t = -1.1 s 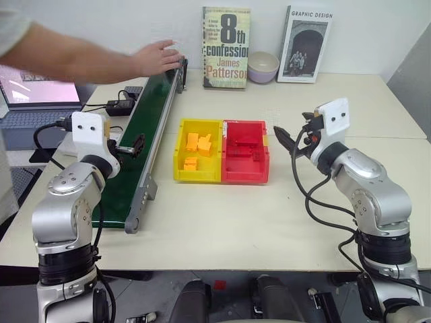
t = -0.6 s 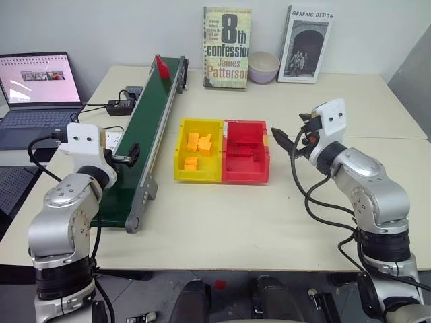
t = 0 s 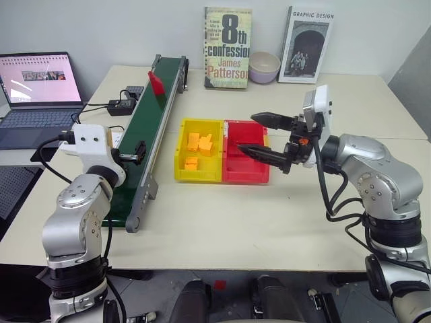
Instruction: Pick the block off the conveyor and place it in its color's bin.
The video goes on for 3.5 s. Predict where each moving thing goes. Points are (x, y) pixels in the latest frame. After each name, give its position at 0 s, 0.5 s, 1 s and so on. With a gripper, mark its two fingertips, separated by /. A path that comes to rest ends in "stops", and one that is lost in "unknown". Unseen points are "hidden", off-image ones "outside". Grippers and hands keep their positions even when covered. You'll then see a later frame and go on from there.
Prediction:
red block: (156, 83) (150, 97) (141, 116) (135, 137) (152, 136) (177, 131) (220, 140) (238, 154)
left gripper: (143, 141)/(108, 131) (152, 140)/(119, 129) (154, 132)/(124, 121) (148, 134)/(123, 130) (167, 134)/(146, 129) (195, 133)/(177, 125) (236, 139)/(220, 124) (247, 143)/(234, 120)
right gripper: (251, 117)/(237, 146) (244, 115)/(230, 147) (244, 110)/(228, 141) (251, 107)/(233, 139) (255, 117)/(239, 150) (261, 131)/(248, 164) (277, 130)/(257, 161) (285, 129)/(262, 158)

